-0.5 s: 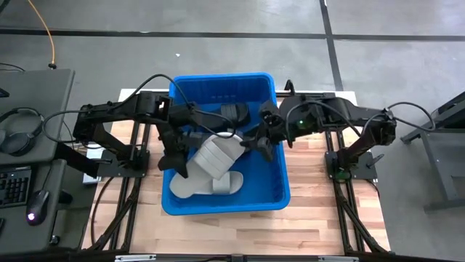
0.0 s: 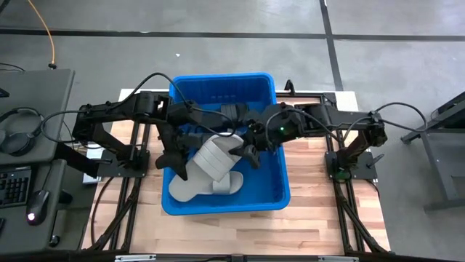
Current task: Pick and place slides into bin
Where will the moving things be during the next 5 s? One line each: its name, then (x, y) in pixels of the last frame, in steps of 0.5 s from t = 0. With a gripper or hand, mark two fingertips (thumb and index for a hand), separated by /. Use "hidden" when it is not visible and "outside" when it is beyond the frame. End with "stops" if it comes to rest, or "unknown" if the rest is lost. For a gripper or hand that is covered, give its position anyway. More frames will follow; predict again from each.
white slide sandal: (207, 167) (209, 164) (211, 162) (212, 155) (214, 147) (214, 166) (210, 175) (207, 175) (206, 177) (208, 180) (210, 181)
robot's left gripper: (185, 179)/(185, 180) (187, 176)/(186, 178) (196, 159)/(195, 166) (198, 128)/(200, 139) (193, 104)/(196, 116) (192, 105)/(195, 117) (193, 105)/(195, 118) (193, 105)/(195, 118) (193, 107)/(195, 119) stops
robot's right gripper: (229, 152)/(232, 143) (225, 151)/(226, 150) (229, 150)/(229, 150) (235, 143)/(235, 143) (235, 144)/(235, 144) (232, 162)/(232, 162) (223, 168)/(223, 168) (216, 164)/(217, 164) (223, 172)/(224, 172) (227, 177)/(238, 177) (241, 173)/(254, 171)

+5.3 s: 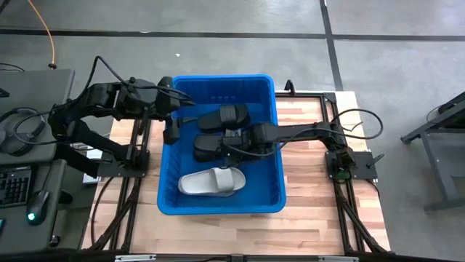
human hand: outside outside outside (11, 204)/(25, 202) (24, 196)/(38, 196) (28, 196)/(42, 196) (26, 196)/(41, 197) (27, 196)/(42, 197) stops
robot's left gripper: (194, 106)/(195, 119) (175, 103)/(174, 116) (160, 106)/(157, 119) (162, 126)/(157, 138) (161, 128)/(159, 139) (157, 125)/(155, 137) stops
robot's right gripper: (239, 163)/(251, 159) (249, 126)/(262, 118) (282, 124)/(294, 110) (300, 140)/(309, 129) (309, 134)/(316, 124) (306, 138)/(313, 129) (306, 138)/(313, 130) (312, 165)/(320, 158) (327, 180)/(336, 172) stops

